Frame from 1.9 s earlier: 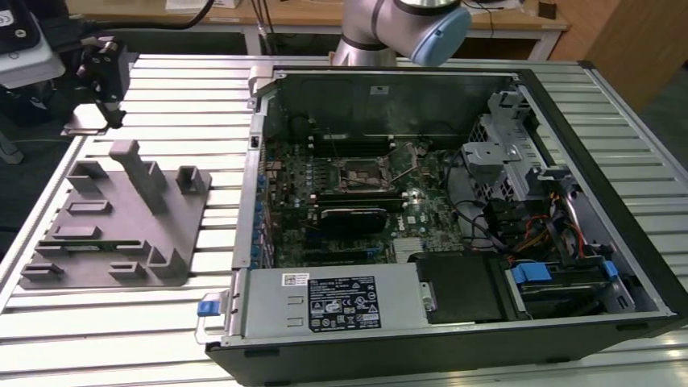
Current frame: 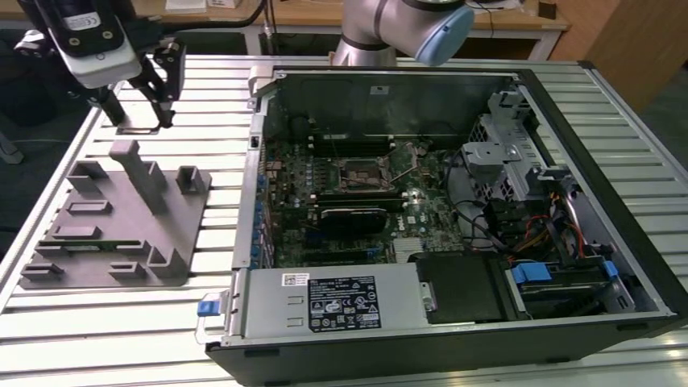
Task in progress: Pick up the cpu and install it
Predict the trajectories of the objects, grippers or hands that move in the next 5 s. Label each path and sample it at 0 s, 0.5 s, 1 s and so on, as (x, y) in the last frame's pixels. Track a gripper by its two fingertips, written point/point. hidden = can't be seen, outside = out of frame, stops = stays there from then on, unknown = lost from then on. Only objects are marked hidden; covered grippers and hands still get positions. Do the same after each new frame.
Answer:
square silver cpu: (138, 118) (150, 118) (166, 117) (179, 117) (191, 117) (204, 117) (218, 117) (231, 117) (242, 117) (256, 117) (270, 117)
gripper: (165, 122)/(125, 120) (178, 121)/(138, 120) (191, 121)/(151, 120) (204, 121)/(164, 120) (217, 121)/(177, 120) (229, 121)/(190, 120) (242, 121)/(202, 120) (254, 121)/(215, 120) (267, 121)/(228, 120) (279, 121)/(240, 120) (292, 121)/(253, 120)

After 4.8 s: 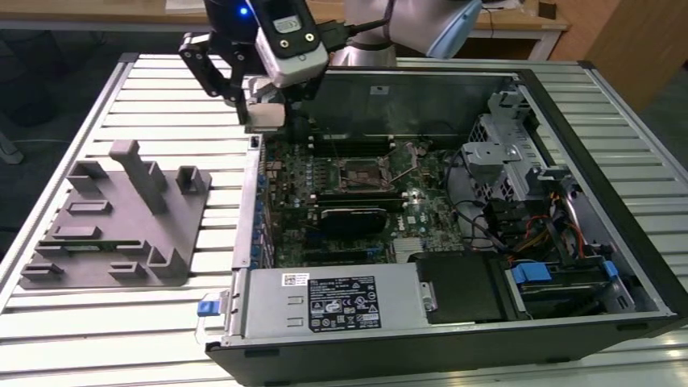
square silver cpu: (264, 117) (278, 117) (292, 117) (307, 117) (319, 117) (330, 117) (343, 117) (356, 117) (365, 117) (371, 117) (374, 117)
gripper: (287, 121)/(248, 120) (302, 121)/(264, 119) (315, 121)/(277, 119) (328, 121)/(290, 119) (340, 121)/(303, 119) (353, 121)/(315, 119) (364, 121)/(327, 119) (375, 121)/(338, 119) (383, 121)/(347, 119) (390, 120)/(354, 119) (391, 120)/(354, 119)

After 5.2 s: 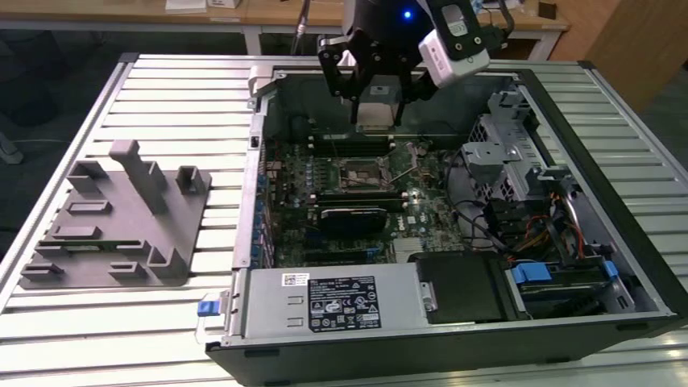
square silver cpu: (375, 117) (376, 119) (377, 120) (377, 121) (379, 124) (381, 126) (383, 128) (385, 129) stops
gripper: (391, 120)/(354, 119) (392, 122)/(356, 120) (393, 123)/(357, 122) (393, 125)/(357, 124) (394, 128)/(359, 126) (396, 130)/(361, 128) (398, 131)/(364, 130) (400, 133)/(366, 131) (401, 133)/(367, 132) stops

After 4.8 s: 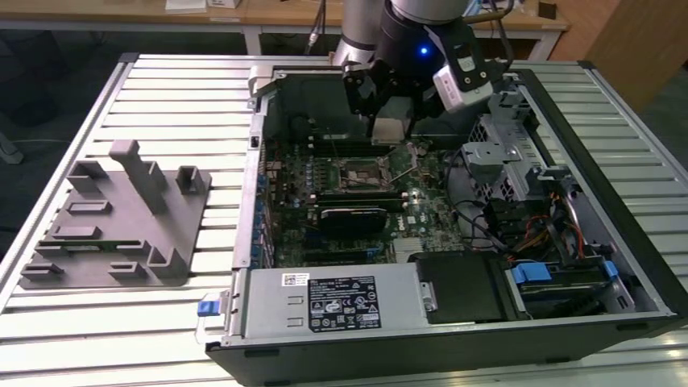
square silver cpu: (388, 132) (389, 134) (389, 137) (388, 141) (388, 143) (387, 144) (386, 145) (384, 147) stops
gripper: (403, 135)/(370, 133) (404, 137)/(372, 135) (403, 141)/(371, 139) (402, 144)/(370, 143) (401, 146)/(370, 145) (400, 148)/(369, 147) (399, 149)/(368, 148) (397, 150)/(367, 149) (396, 151)/(366, 150) stops

